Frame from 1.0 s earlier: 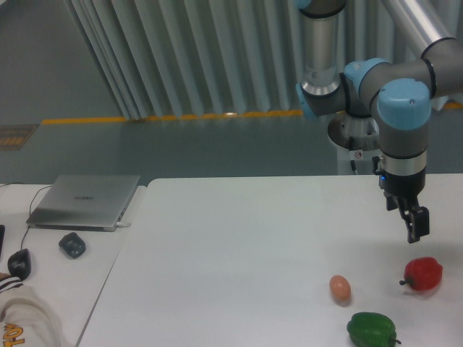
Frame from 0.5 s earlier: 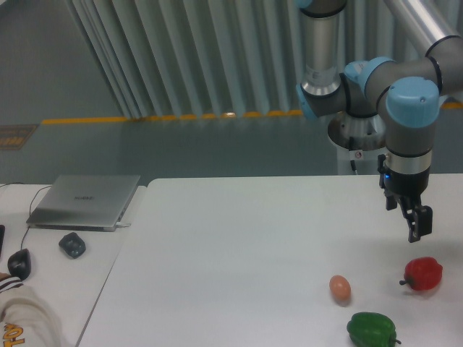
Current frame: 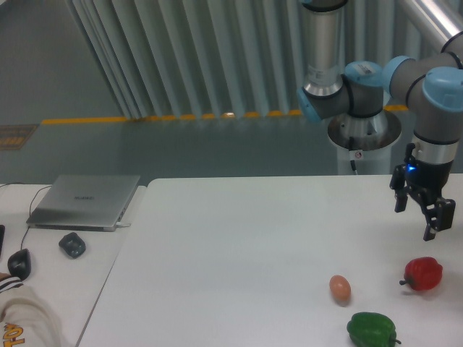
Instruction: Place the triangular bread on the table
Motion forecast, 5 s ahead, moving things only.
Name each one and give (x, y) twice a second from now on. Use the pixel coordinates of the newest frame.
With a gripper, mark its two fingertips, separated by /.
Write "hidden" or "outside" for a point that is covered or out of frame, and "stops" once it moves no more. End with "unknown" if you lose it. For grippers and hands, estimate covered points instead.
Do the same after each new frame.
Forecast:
gripper: (429, 237)/(401, 212) outside/(433, 209) outside outside outside outside outside outside outside outside outside

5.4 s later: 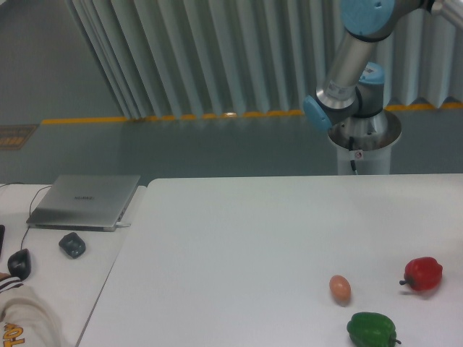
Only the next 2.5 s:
triangular bread slice: hidden hidden (462, 239) (389, 244) (370, 244) (377, 250)
gripper: outside outside outside (404, 226)/(402, 225) (387, 226)/(385, 223) (402, 239)/(377, 211)

